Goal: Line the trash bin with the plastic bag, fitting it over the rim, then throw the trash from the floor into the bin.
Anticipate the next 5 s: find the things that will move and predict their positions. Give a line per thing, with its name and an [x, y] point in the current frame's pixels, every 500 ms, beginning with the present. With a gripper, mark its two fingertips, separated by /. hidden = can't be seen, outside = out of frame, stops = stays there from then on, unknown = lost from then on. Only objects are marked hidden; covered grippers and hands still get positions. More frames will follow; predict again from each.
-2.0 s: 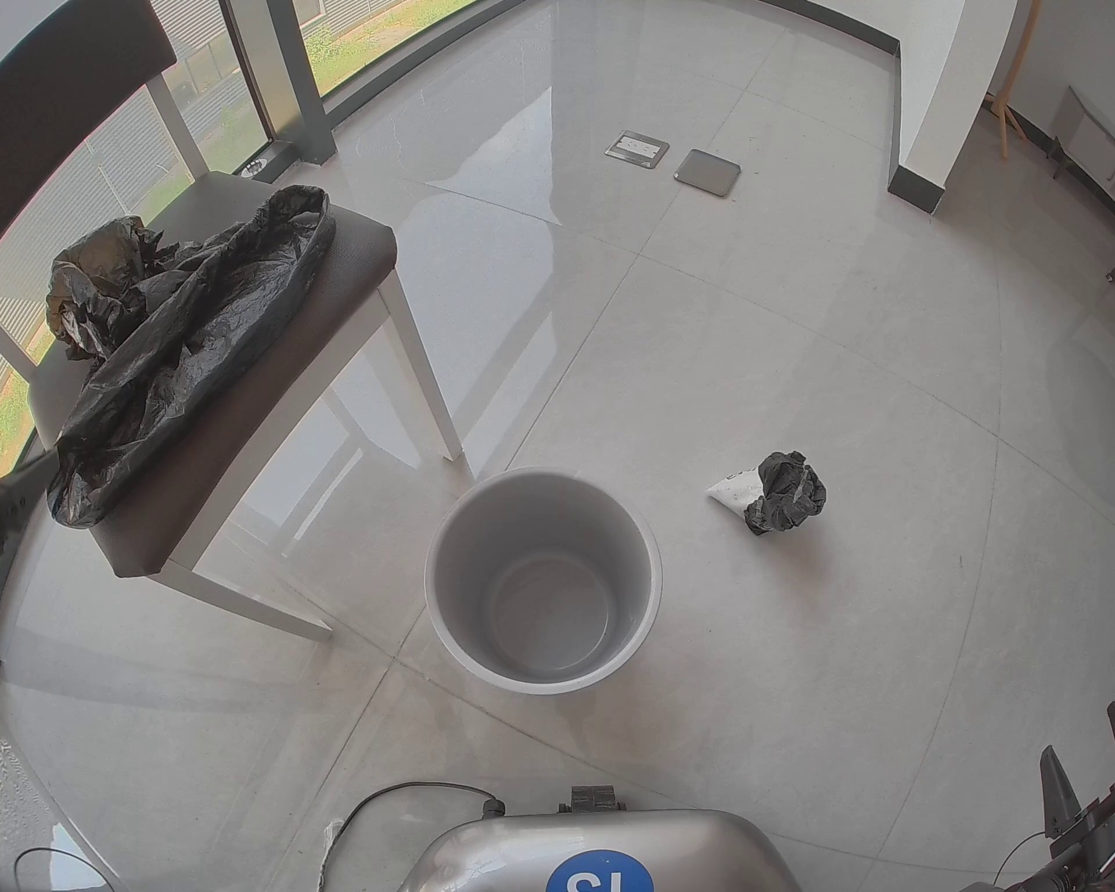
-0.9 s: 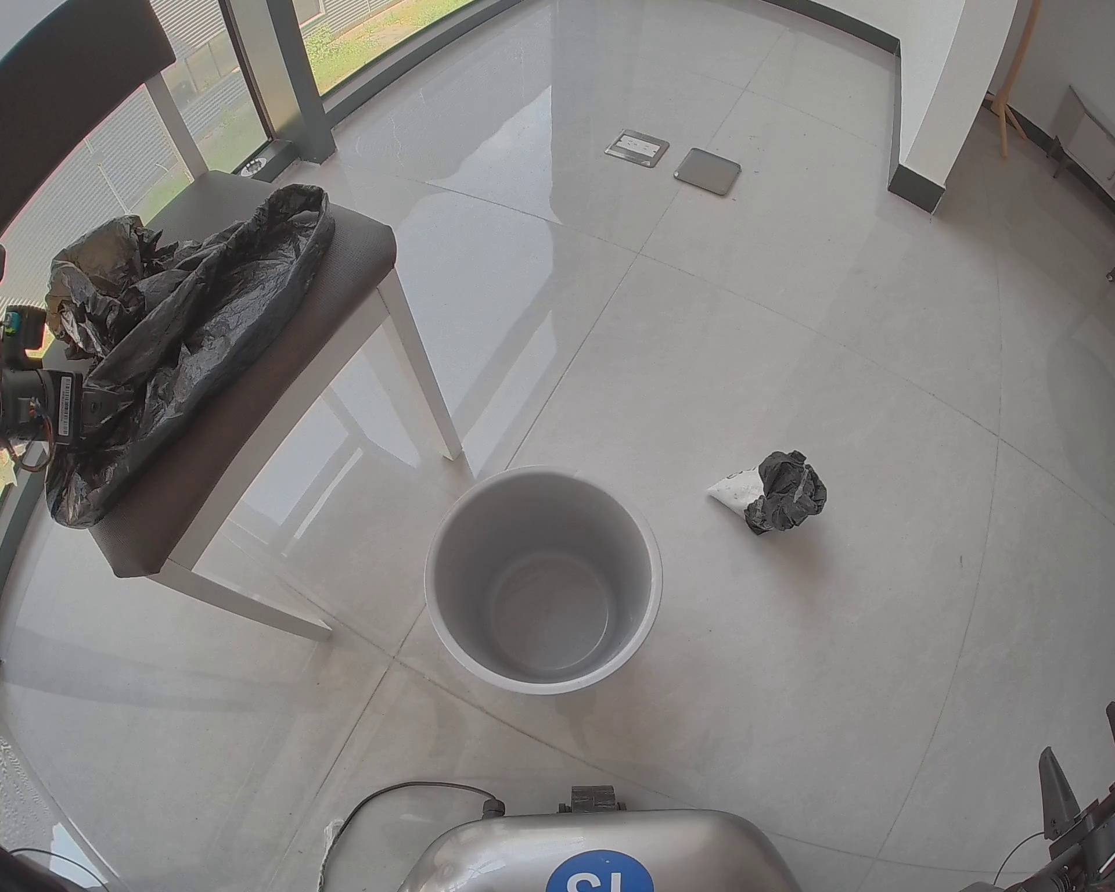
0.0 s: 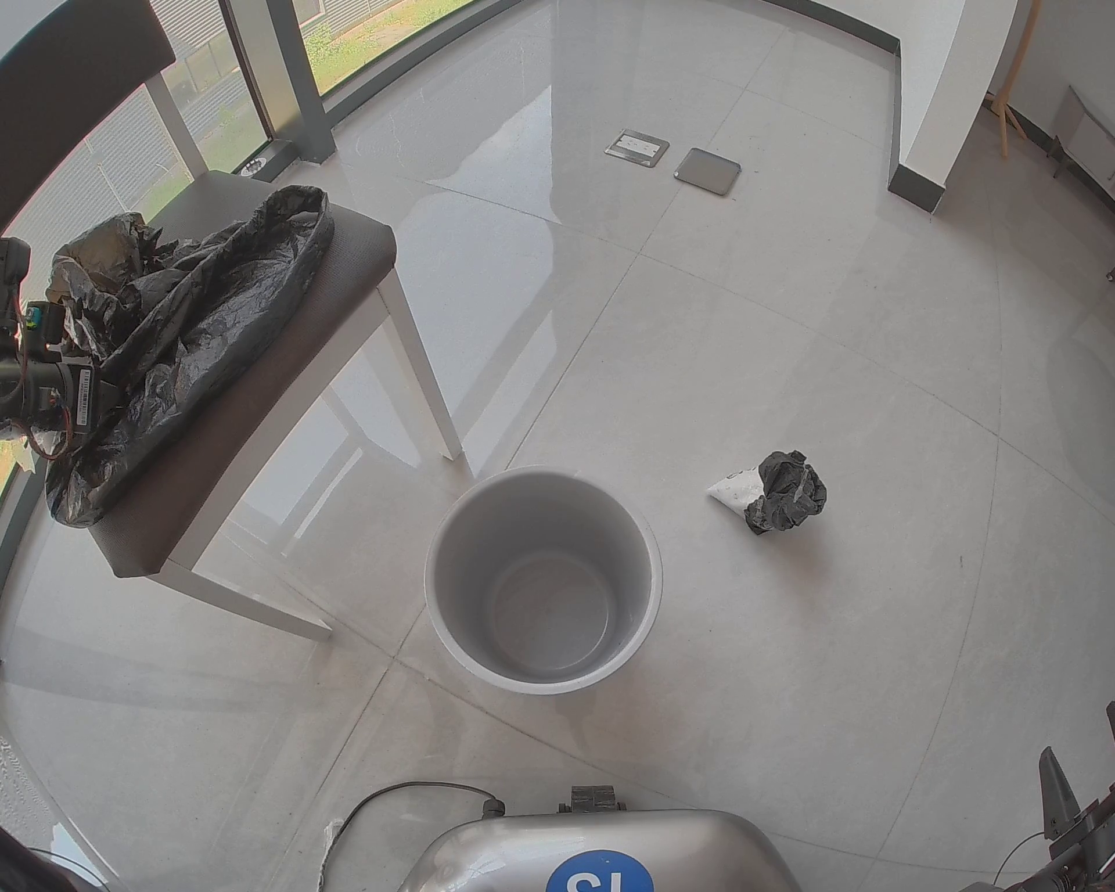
black plastic bag: [179, 336] [181, 338] [195, 321] [249, 317] [303, 285] [415, 279] [498, 376] [531, 337] [505, 325] [552, 227] [559, 212]
robot's left gripper: [67, 393]/[112, 397] [90, 391]/[93, 392] [91, 344]/[94, 344] [129, 295]/[133, 293] [213, 210]/[217, 207] [355, 124]/[361, 120] [484, 310]/[491, 309] [493, 231]/[501, 230] [468, 142]/[476, 140] [498, 71]/[505, 68] [505, 31]/[512, 27]
robot's right gripper: [1051, 747]/[1111, 707] [1051, 747]/[1111, 707] [1050, 749]/[1111, 706] [1069, 730]/outside [1098, 661]/outside [1077, 638]/outside [1038, 604]/[1092, 566] [1019, 598]/[1076, 557] [962, 553]/[1025, 504] [875, 510]/[940, 457] [742, 446]/[810, 395]

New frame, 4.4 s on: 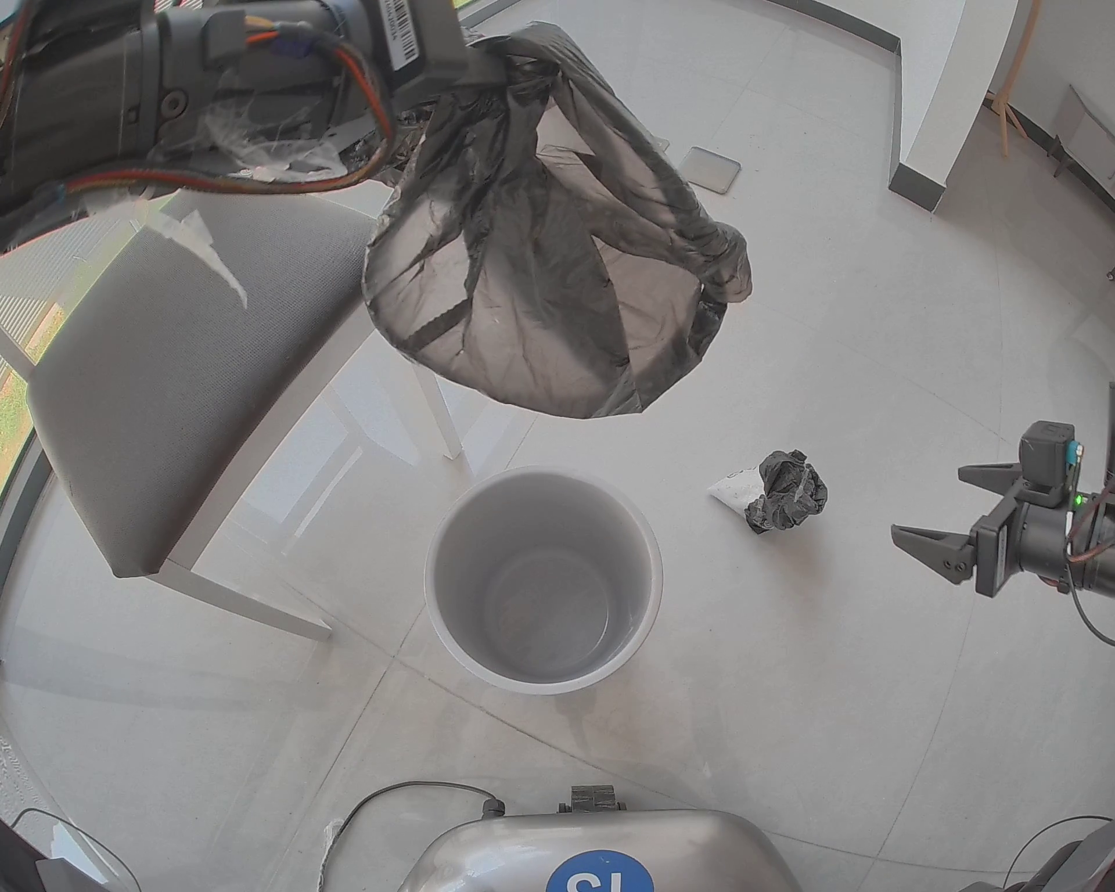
black plastic bag: [551, 230] [558, 215] [554, 200] [565, 187] [568, 176] [574, 209] [568, 420] [570, 617] [581, 636] [594, 615] [580, 585]
robot's left gripper: [496, 72]/[503, 69] [503, 44]/[511, 40] [518, 7]/[525, 3] outside outside outside [475, 303]/[483, 302] [408, 551]/[414, 553] [465, 609]/[472, 611] [494, 524]/[499, 525] [457, 518]/[462, 519]
robot's right gripper: [895, 527]/[959, 474] [761, 445]/[829, 394] [704, 401]/[773, 353] [673, 360]/[744, 320] [665, 340]/[713, 314] [683, 347]/[686, 345] [688, 529]/[691, 525] [722, 728]/[725, 723] [701, 769]/[704, 766] [723, 691]/[726, 688] [714, 589]/[717, 587]

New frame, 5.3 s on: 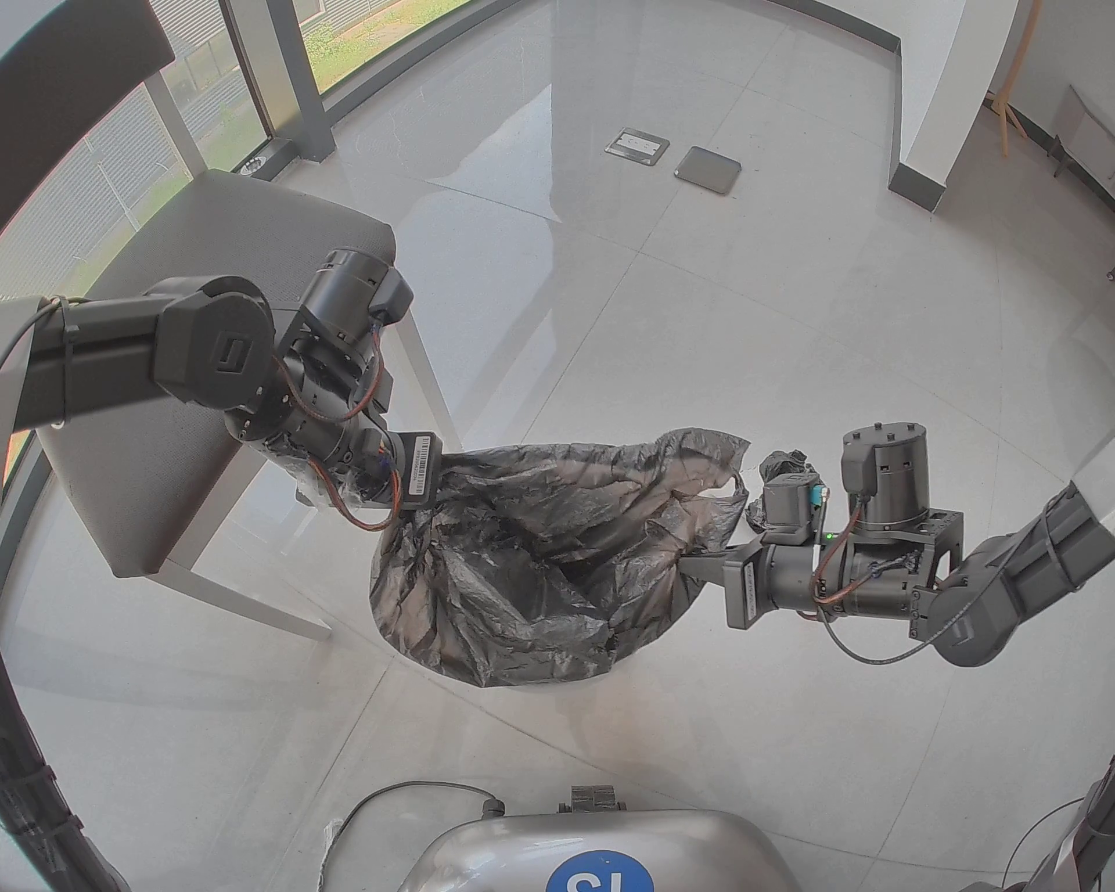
black plastic bag: [549, 557] [561, 547] [544, 561] [544, 592] [545, 601] [523, 587] [538, 589] stops
robot's left gripper: [414, 504]/[419, 504] [459, 493]/[464, 493] [413, 513]/[418, 514] [398, 533]/[403, 533] [411, 551]/[415, 552] [390, 558]/[394, 558] [424, 576]/[428, 576] [379, 580]/[473, 582] [392, 565]/[494, 571] [418, 453]/[523, 452] [416, 445]/[509, 495]
robot's right gripper: [678, 561]/[681, 559] [667, 548]/[670, 547] [679, 566]/[682, 565] [697, 611]/[700, 609] [689, 618]/[692, 616] [654, 595]/[713, 565] [663, 606]/[727, 569] [671, 613]/[734, 572] [683, 639]/[745, 592] [685, 646]/[746, 595] [683, 610]/[746, 555]

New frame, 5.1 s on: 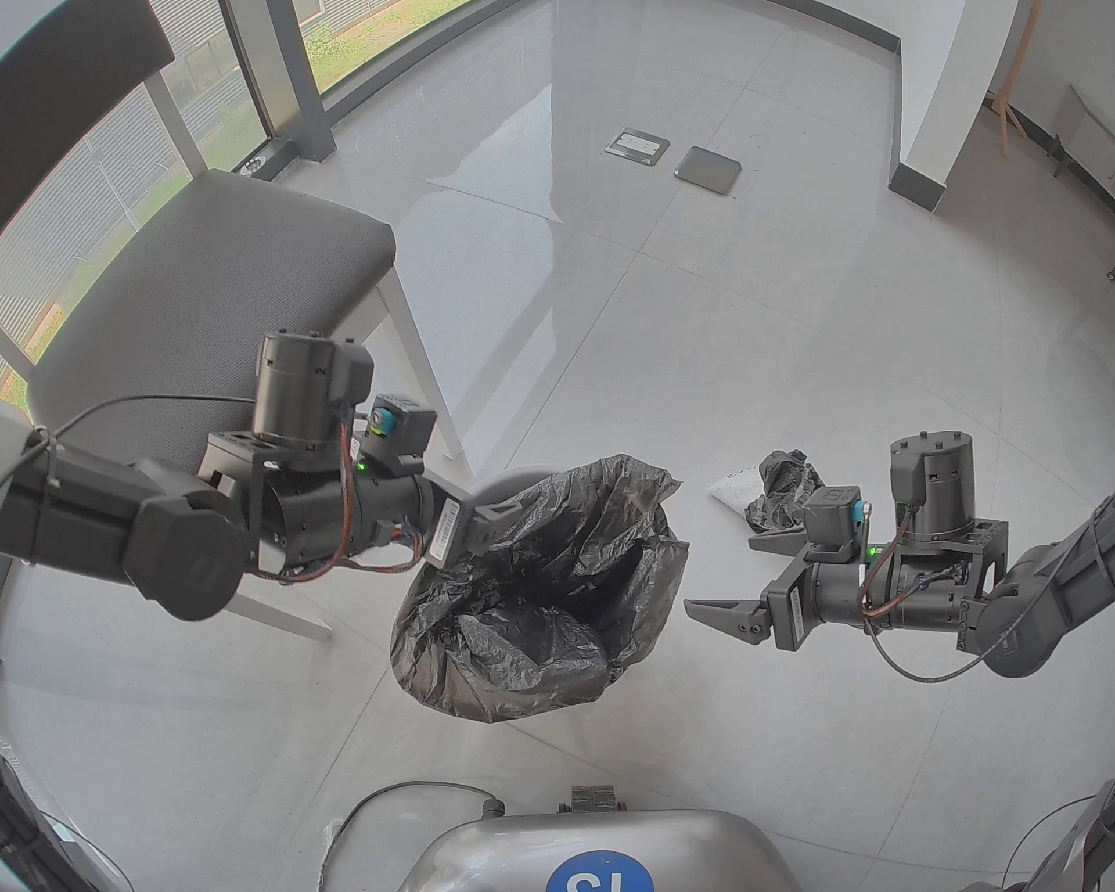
black plastic bag: [538, 589] [538, 589] [538, 589] [537, 583] [536, 576] [534, 570] [532, 565] [535, 570] stops
robot's left gripper: [426, 456]/[516, 512] [462, 486]/[544, 541] [482, 484]/[560, 534] [503, 488]/[558, 523] [521, 489]/[524, 491] [491, 447]/[494, 449] [467, 434]/[470, 435] [425, 423]/[504, 451] [400, 429]/[480, 457] [386, 435]/[464, 462] [367, 439]/[443, 464]
robot's right gripper: [688, 604]/[750, 546] [708, 584]/[770, 522] [720, 579]/[783, 516] [729, 581]/[792, 517] [732, 588]/[794, 524] [734, 594]/[796, 528] [735, 594]/[796, 528] [735, 603]/[797, 536] [738, 610]/[799, 541] [740, 614]/[801, 544] [741, 619]/[801, 549]

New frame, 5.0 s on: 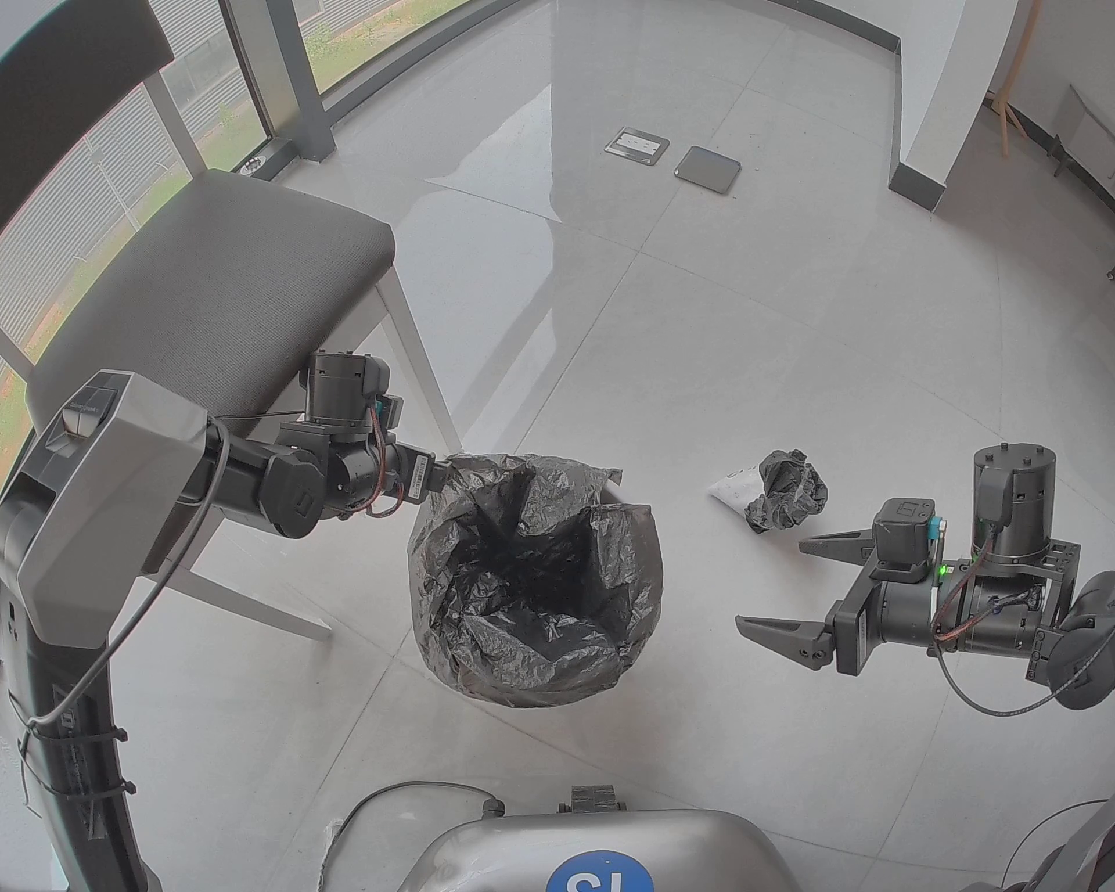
crumpled black and white trash: [772, 493] [772, 493] [772, 493] [772, 493] [772, 493] [772, 493] [772, 493] [771, 494] [771, 495] [770, 496] [787, 464]
robot's left gripper: [367, 439]/[443, 464] [397, 430]/[479, 453] [413, 422]/[500, 448] [434, 386]/[528, 413] [434, 368]/[534, 397] [425, 363]/[527, 392] [424, 358]/[526, 388] [421, 355]/[524, 384] [425, 355]/[530, 385] [423, 365]/[529, 396] [414, 405]/[518, 441]
robot's right gripper: [741, 619]/[801, 549] [748, 620]/[808, 552] [789, 595]/[849, 539] [791, 517]/[849, 472] [803, 491]/[856, 452] [780, 473]/[831, 435] [766, 470]/[816, 430] [759, 482]/[807, 443] [770, 488]/[790, 471] [782, 481]/[785, 479] [809, 447]/[812, 444]

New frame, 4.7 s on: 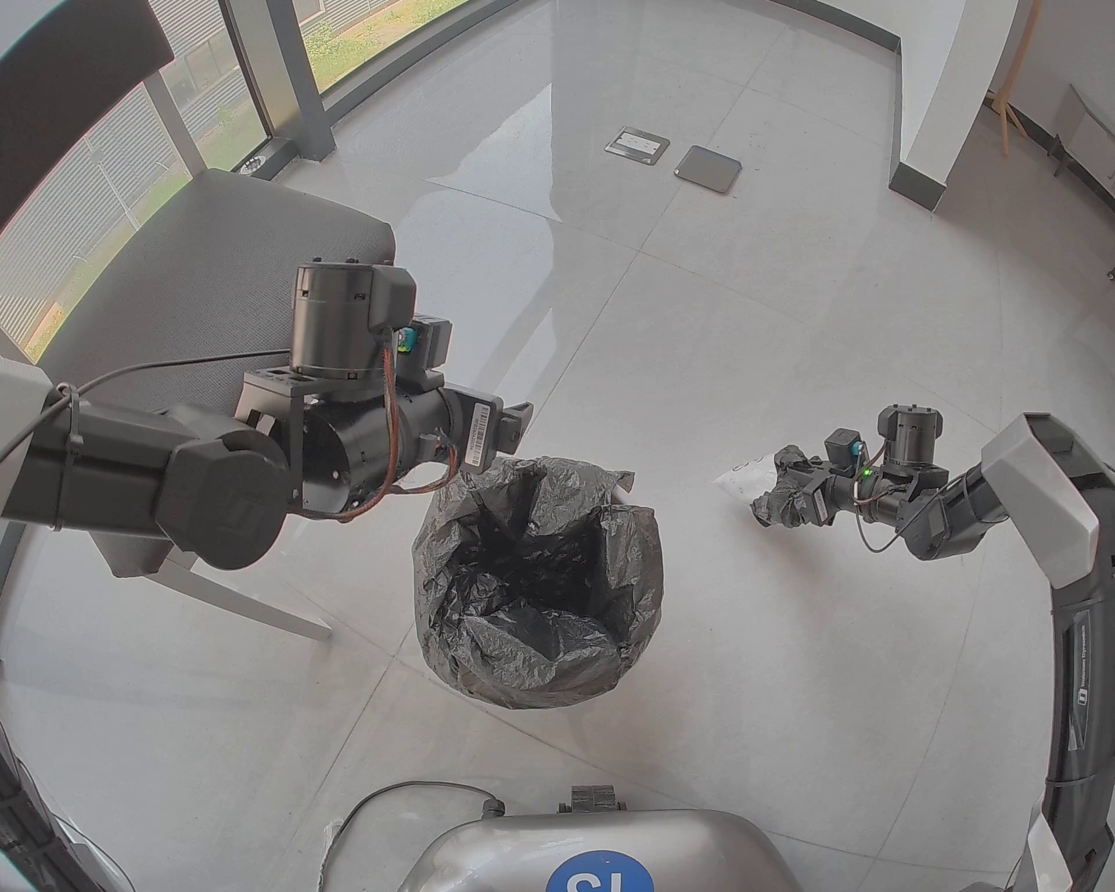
crumpled black and white trash: [779, 486] [793, 449] [807, 415] [714, 476] [623, 536] [555, 587] [544, 604] [544, 586] [545, 568] [542, 580] [545, 587]
robot's left gripper: [422, 379]/[527, 411] [399, 431]/[502, 469] [343, 489]/[440, 531] [338, 495]/[435, 537] [339, 465]/[438, 503] [336, 444]/[437, 480] [328, 431]/[429, 465] [311, 429]/[410, 460] [309, 428]/[409, 459] [303, 426]/[403, 457] [298, 431]/[397, 462]
robot's right gripper: [790, 469]/[792, 467] [818, 430]/[821, 427] [840, 390]/[843, 385] [788, 474]/[791, 467] [642, 516]/[645, 509] [566, 574]/[568, 568] [558, 591]/[560, 586] [576, 563]/[578, 559] [555, 541]/[558, 536] [551, 570]/[553, 565] [530, 587]/[565, 506]

